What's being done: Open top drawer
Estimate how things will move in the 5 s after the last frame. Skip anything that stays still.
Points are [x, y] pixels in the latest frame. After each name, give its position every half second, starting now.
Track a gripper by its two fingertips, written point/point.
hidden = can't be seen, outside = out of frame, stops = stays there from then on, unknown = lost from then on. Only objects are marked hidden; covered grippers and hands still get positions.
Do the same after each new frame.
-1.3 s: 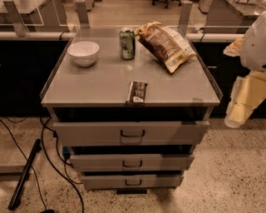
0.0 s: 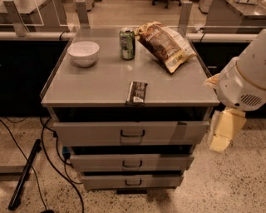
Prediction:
robot gripper: [204, 84]/[215, 149] [201, 88]/[209, 154] [197, 92]/[202, 159] [193, 98]/[196, 164] [186, 106]/[187, 168] [181, 111]/[181, 171] [175, 114]/[172, 170] [170, 114]/[164, 168] [168, 113]/[160, 164] [165, 113]/[156, 162] [162, 114]/[153, 161]

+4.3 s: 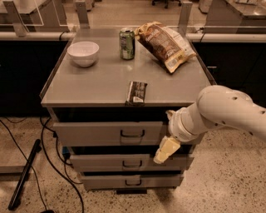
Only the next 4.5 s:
grey top drawer: [131, 133] [131, 133] [131, 133] [131, 133] [131, 133] [131, 133] [131, 135] [131, 137] [131, 141] [131, 144]
robot gripper: [166, 112]/[157, 162] [163, 113]/[154, 161] [159, 114]/[151, 161] [157, 113]/[150, 158] [156, 113]/[152, 158] [156, 115]/[154, 159] [157, 118]/[158, 164] [159, 123]/[163, 171] [163, 127]/[169, 176] [166, 131]/[175, 179]

